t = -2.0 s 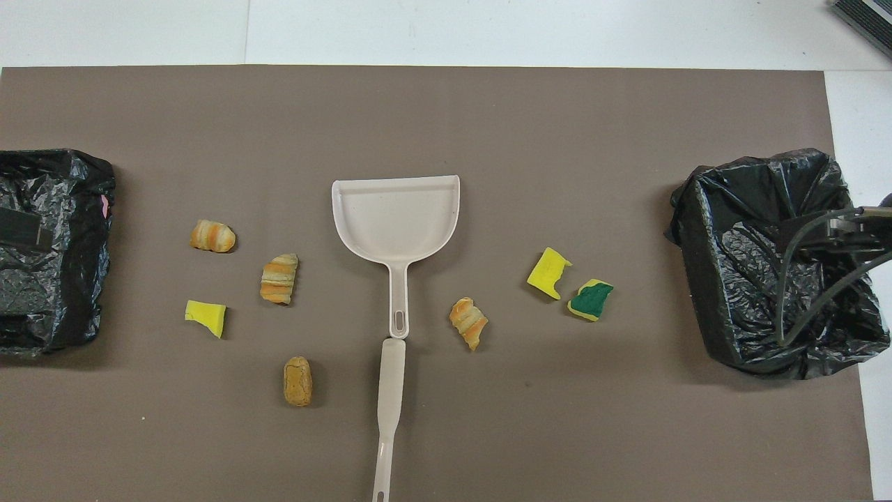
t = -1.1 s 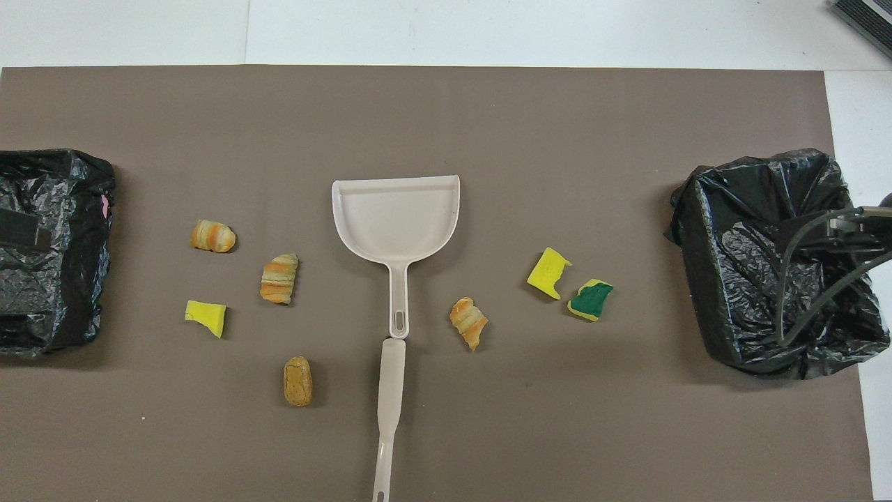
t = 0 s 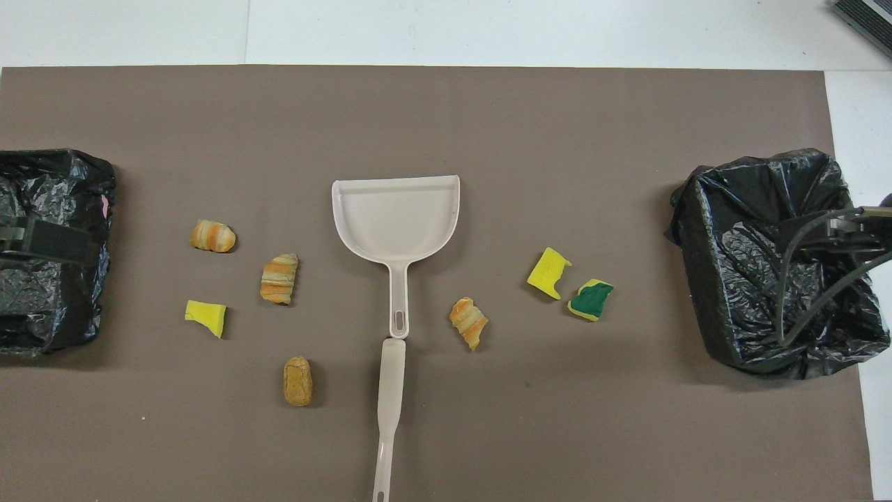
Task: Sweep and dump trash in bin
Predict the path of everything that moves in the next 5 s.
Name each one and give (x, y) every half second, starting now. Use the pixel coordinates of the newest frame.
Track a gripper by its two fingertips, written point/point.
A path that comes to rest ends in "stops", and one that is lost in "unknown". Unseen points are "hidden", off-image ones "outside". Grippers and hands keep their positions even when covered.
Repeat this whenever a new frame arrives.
beige hand brush: (389, 418) (389, 418) (389, 418) (389, 418) (387, 419) (377, 411) (278, 383) (283, 407) (284, 425) (258, 396) (226, 345)
large striped croissant piece: (279, 278) (279, 278) (279, 278) (279, 278) (279, 278) (279, 278) (279, 278) (279, 278) (279, 278) (279, 278) (281, 249)
brown oblong bread roll: (297, 381) (297, 381) (297, 381) (297, 381) (297, 381) (297, 381) (296, 381) (285, 381) (274, 381) (251, 367) (241, 360)
robot's left gripper: (142, 295)/(57, 282) (262, 378)/(192, 356) (353, 422)/(293, 401) (397, 479)/(347, 459) (390, 467)/(360, 455) (369, 445)/(355, 440) (264, 433)/(247, 431) (283, 471)/(267, 467) (276, 468)/(261, 465) (230, 385)/(215, 382) (207, 363)/(190, 362)
robot's right gripper: (855, 253)/(780, 245) (855, 253)/(780, 245) (855, 253)/(780, 245) (855, 253)/(780, 245) (855, 253)/(780, 245) (855, 253)/(780, 245) (818, 242)/(745, 245) (641, 226)/(580, 232) (539, 238)/(483, 241) (454, 285)/(399, 285) (432, 293)/(385, 296)

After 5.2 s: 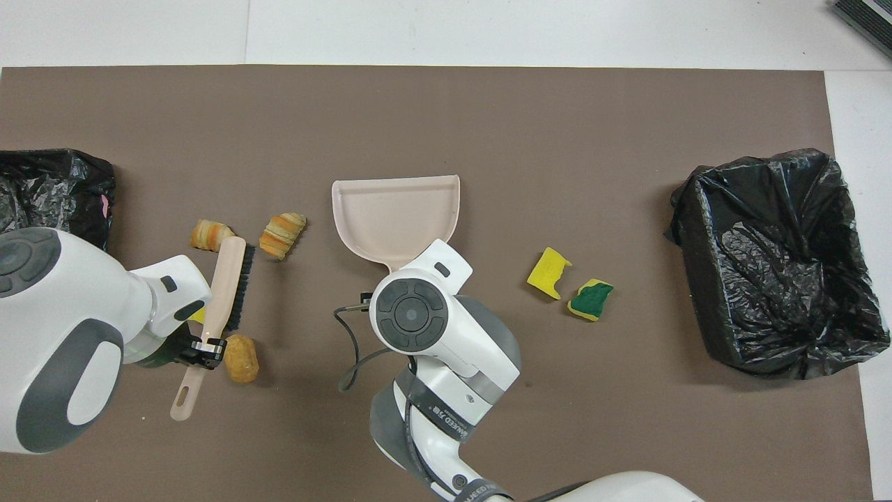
beige dustpan: (396, 234) (403, 233) (428, 214) (473, 208) (489, 226) (485, 244) (467, 250) (441, 258) (452, 266) (454, 269) (452, 274)
beige hand brush: (215, 325) (148, 353) (142, 356) (225, 346) (185, 290) (169, 242) (179, 245) (211, 272) (241, 289) (230, 308) (248, 325)
small striped croissant piece: (212, 236) (212, 236) (212, 236) (212, 236) (212, 236) (212, 236) (219, 245) (236, 270) (282, 294) (283, 294) (303, 300)
large striped croissant piece: (282, 234) (282, 234) (282, 234) (282, 234) (282, 234) (282, 234) (283, 235) (286, 238) (314, 259) (314, 259) (329, 260)
yellow sponge wedge: (206, 317) (206, 317) (206, 317) (267, 317) (266, 315) (266, 315) (266, 315) (266, 315) (303, 328) (304, 328) (313, 330)
brown oblong bread roll: (240, 358) (286, 343) (286, 343) (293, 344) (293, 344) (293, 344) (293, 344) (293, 344) (311, 357) stops
robot's left gripper: (186, 373)/(169, 373) (136, 393)/(118, 396) (185, 387)/(168, 387) (218, 379)/(202, 376) (163, 308)/(148, 304) (141, 263)/(129, 254) (170, 286)/(159, 276) (228, 326)/(216, 317) (214, 340)/(197, 337) (221, 361)/(204, 363) (268, 338)/(253, 339)
robot's right gripper: (426, 294)/(392, 296) (426, 286)/(408, 286) (496, 254)/(477, 260) (544, 241)/(532, 255) (557, 242)/(551, 260) (552, 241)/(550, 259) (519, 238)/(520, 256) (512, 245)/(513, 262) (523, 250)/(524, 268) (525, 246)/(528, 263) (525, 256)/(528, 274)

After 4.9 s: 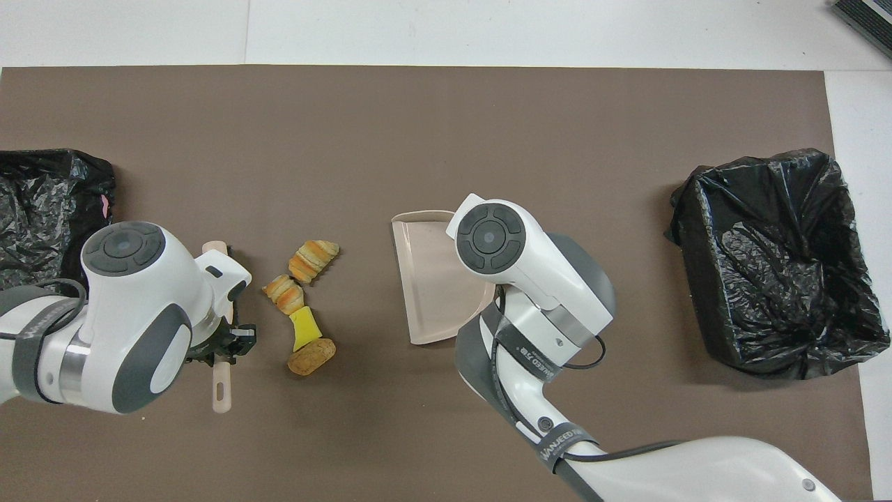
beige dustpan: (454, 272) (446, 282) (445, 282) (446, 278) (451, 278) (448, 304) (443, 306) (436, 307) (435, 302) (440, 296) (437, 311)
beige hand brush: (220, 326) (335, 321) (388, 337) (372, 351) (309, 405) (278, 429) (289, 397) (332, 356) (368, 350) (350, 390) (318, 425)
small striped croissant piece: (283, 294) (368, 318) hidden hidden (374, 308) (373, 309) (369, 313) (377, 315) (405, 307) (411, 308) (408, 324)
large striped croissant piece: (314, 259) (376, 264) (451, 298) (453, 295) (459, 292) (452, 320) (445, 325) (437, 326) (437, 321) (444, 316) (443, 330)
yellow sponge wedge: (304, 328) (343, 336) hidden hidden (333, 339) (332, 339) (333, 340) (364, 341) (405, 336) (411, 345) (410, 360)
brown oblong bread roll: (311, 357) (325, 379) hidden hidden hidden (319, 375) (325, 377) hidden hidden hidden (346, 382)
robot's left gripper: (254, 342)/(239, 343) (332, 355)/(318, 351) (389, 373)/(374, 369) (366, 393)/(349, 394) (314, 455)/(297, 463) (299, 460)/(283, 467) (322, 408)/(308, 414) (358, 378)/(343, 383) (391, 376)/(376, 378) (360, 430)/(344, 433) (338, 460)/(322, 468)
robot's right gripper: (525, 255)/(528, 272) (518, 261)/(519, 279) (514, 260)/(516, 278) (525, 245)/(527, 263) (523, 266)/(526, 284) (515, 283)/(517, 301) (507, 288)/(509, 307) (501, 292)/(502, 310) (507, 282)/(508, 300) (510, 280)/(511, 298) (505, 288)/(508, 306)

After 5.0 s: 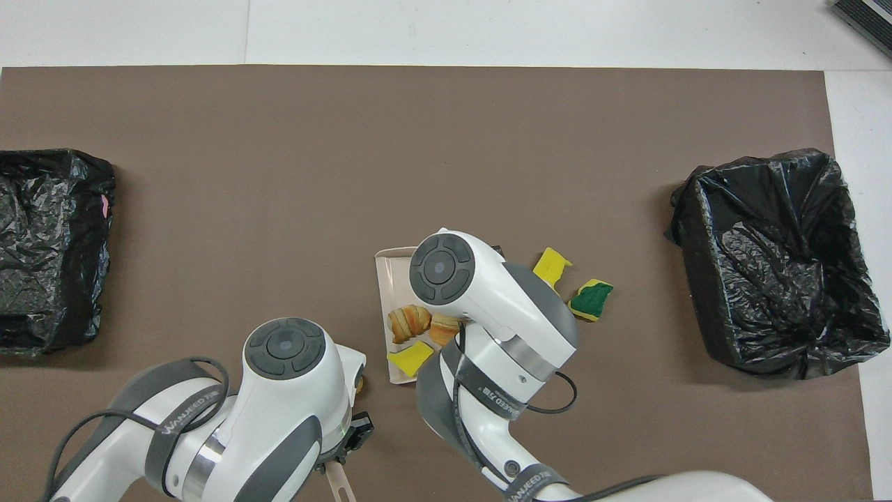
beige dustpan: (438, 310) (436, 326) (436, 326) (442, 325) (450, 296) (443, 289) (436, 278) (504, 257) (585, 234) (752, 235) (835, 240)
beige hand brush: (318, 425) (322, 420) (352, 380) (375, 349) (397, 317) (396, 307) (367, 324) (361, 388) (360, 452) (373, 459) (380, 457)
small striped croissant piece: (408, 322) (407, 339) (408, 340) (419, 333) (429, 302) (421, 293) (411, 278) (476, 258) (553, 236) (713, 242) (782, 248)
large striped croissant piece: (443, 328) (443, 344) (443, 344) (451, 340) (456, 311) (448, 305) (447, 295) (515, 274) (598, 252) (763, 251) (838, 255)
yellow sponge wedge: (410, 358) (412, 375) (415, 375) (421, 374) (418, 333) (413, 329) (408, 324) (477, 306) (559, 287) (729, 286) (805, 292)
brown oblong bread roll: (346, 382) (349, 380) (373, 361) (395, 334) (410, 289) (411, 278) (446, 260) (515, 235) (596, 209) (757, 209) (824, 213)
robot's left gripper: (340, 457)/(324, 465) (351, 442)/(337, 451) (393, 385)/(380, 394) (414, 360)/(400, 366) (417, 350)/(403, 353) (410, 339)/(395, 342) (385, 358)/(368, 360) (350, 436)/(332, 437) (365, 500)/(348, 500) outside outside
robot's right gripper: (506, 286)/(509, 304) (505, 300)/(508, 317) (508, 300)/(511, 318) (518, 286)/(520, 304) (513, 278)/(514, 295) (508, 272)/(508, 289) (509, 266)/(509, 284) (552, 236)/(554, 254) (671, 213)/(674, 233) (853, 207)/(857, 228) outside

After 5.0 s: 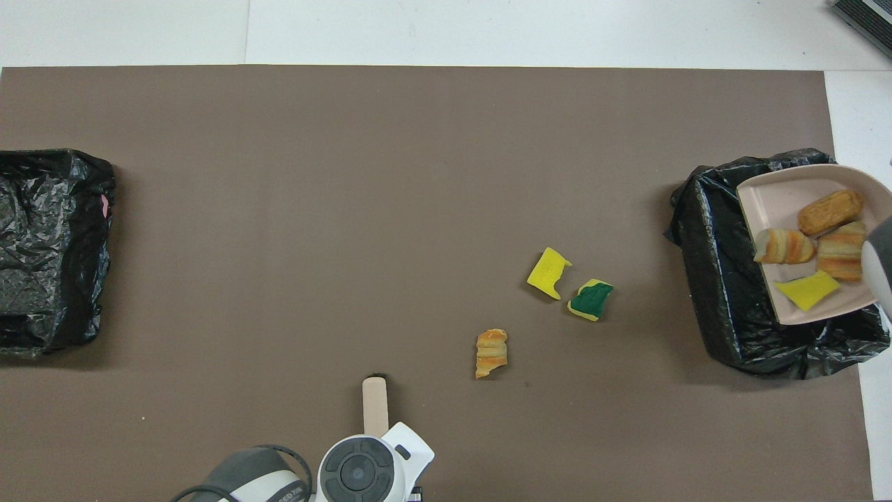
beige dustpan: (833, 238) (854, 253) (867, 254) (787, 246) (690, 230) (579, 214) (484, 215) (408, 218) (396, 212) stops
small striped croissant piece: (785, 247) (755, 260) (737, 268) hidden (737, 268) hidden (737, 268) stops
large striped croissant piece: (842, 252) (801, 274) (778, 287) hidden (778, 287) hidden (778, 287) stops
yellow sponge wedge: (807, 290) (791, 314) (782, 328) (782, 328) (782, 328) hidden (782, 328) stops
brown oblong bread roll: (829, 212) (775, 222) (743, 227) hidden (743, 227) hidden (743, 227) stops
robot's left gripper: outside (408, 482)/(364, 488) (322, 346)/(253, 350) (181, 283)/(95, 277) (129, 241)/(39, 237) (120, 244)/(29, 241) (86, 240)/outside stops
robot's right gripper: outside outside outside outside (785, 262)/(776, 281) (641, 277)/(625, 287) (510, 292)/(491, 295) (412, 283)/(395, 283) (422, 255)/(374, 254) (467, 281)/(408, 276) (442, 360)/(384, 351)

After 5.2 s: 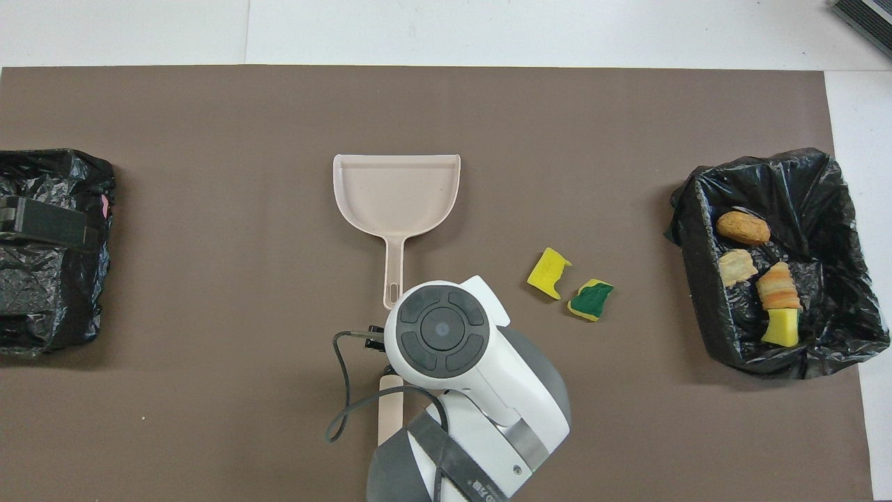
beige dustpan: (396, 212) (396, 212) (396, 212) (396, 212) (396, 212) (396, 212) (396, 212) (396, 212) (386, 209) (366, 236) (348, 273)
beige hand brush: (390, 450) (390, 450) (390, 450) (388, 451) (392, 448) (437, 422) (578, 341) (647, 313) (635, 324) (578, 328) (545, 333)
notched yellow sponge piece: (548, 272) (548, 272) (548, 272) (548, 272) (548, 272) (548, 272) (548, 272) (548, 272) (548, 272) (528, 272) (500, 275)
green and yellow sponge piece: (590, 298) (590, 298) (590, 298) (590, 298) (590, 298) (590, 298) (590, 298) (590, 298) (590, 298) (544, 309) (520, 318)
robot's left gripper: (85, 240)/outside (85, 240)/outside (85, 240)/outside (85, 254)/outside (226, 243)/(147, 245) (354, 261)/(294, 263) (413, 263)/(363, 265) (407, 256)/(375, 257) (372, 261)/(356, 256) (322, 274)/(311, 261) (282, 298)/(279, 280)
robot's right gripper: (449, 355)/(390, 344) (490, 366)/(431, 352) (405, 476)/(344, 468) outside/(350, 501) outside (430, 478)/(414, 475) (581, 395)/(563, 393) (658, 354)/(642, 354) (646, 365)/(631, 366) (593, 367)/(579, 370) (556, 374)/(542, 376)

